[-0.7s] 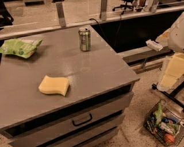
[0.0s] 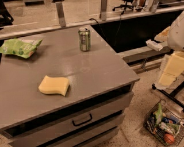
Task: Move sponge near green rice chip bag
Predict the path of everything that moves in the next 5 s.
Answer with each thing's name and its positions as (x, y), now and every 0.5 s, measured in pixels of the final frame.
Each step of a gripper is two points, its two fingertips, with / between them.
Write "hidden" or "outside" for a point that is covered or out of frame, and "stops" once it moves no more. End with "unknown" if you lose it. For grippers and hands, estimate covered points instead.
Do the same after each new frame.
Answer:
robot gripper with yellow fingers: (160, 87)/(155, 39) (130, 86)/(129, 39) (101, 84)/(103, 40) (82, 83)/(86, 41) (79, 84)/(83, 41) (69, 88)/(73, 46) (64, 90)/(68, 51) (60, 92)/(65, 55) (58, 95)/(62, 62) (55, 95)/(59, 71) (56, 91)/(58, 76)

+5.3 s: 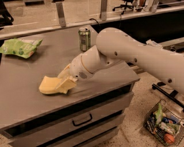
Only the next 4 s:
yellow sponge: (54, 86) (59, 72) (58, 61) (54, 51) (47, 46) (45, 49) (46, 51) (47, 54) (48, 57)
robot gripper with yellow fingers: (57, 89)/(58, 77) (61, 76)/(63, 64) (60, 64)/(61, 54) (56, 53)/(57, 44) (49, 48)/(50, 40) (47, 50)/(48, 43) (47, 54)/(50, 42) (48, 58)/(54, 39) (48, 61)/(57, 36)

